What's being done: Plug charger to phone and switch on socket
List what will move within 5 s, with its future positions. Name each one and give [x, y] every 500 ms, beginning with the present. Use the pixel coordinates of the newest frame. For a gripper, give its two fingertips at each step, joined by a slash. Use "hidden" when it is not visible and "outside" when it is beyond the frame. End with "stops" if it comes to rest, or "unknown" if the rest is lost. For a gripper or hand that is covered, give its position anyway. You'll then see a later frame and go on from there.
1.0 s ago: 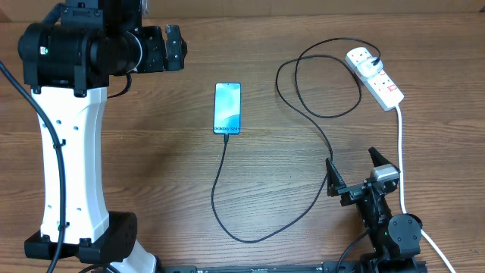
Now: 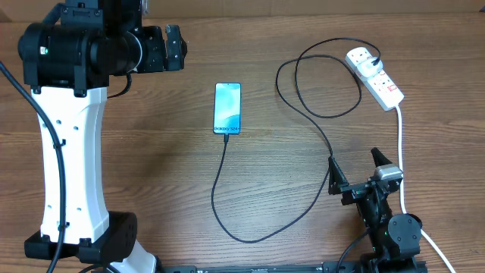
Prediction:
robot's left gripper: [136, 55]/[183, 50] [136, 55]/[183, 50] [132, 68]/[179, 63] [121, 116]/[169, 111] [117, 132]/[162, 128] [122, 147]/[165, 144] [118, 159]/[161, 157] [119, 153]/[162, 153] [125, 153]/[166, 153] [122, 163]/[162, 158] [120, 162]/[162, 160]

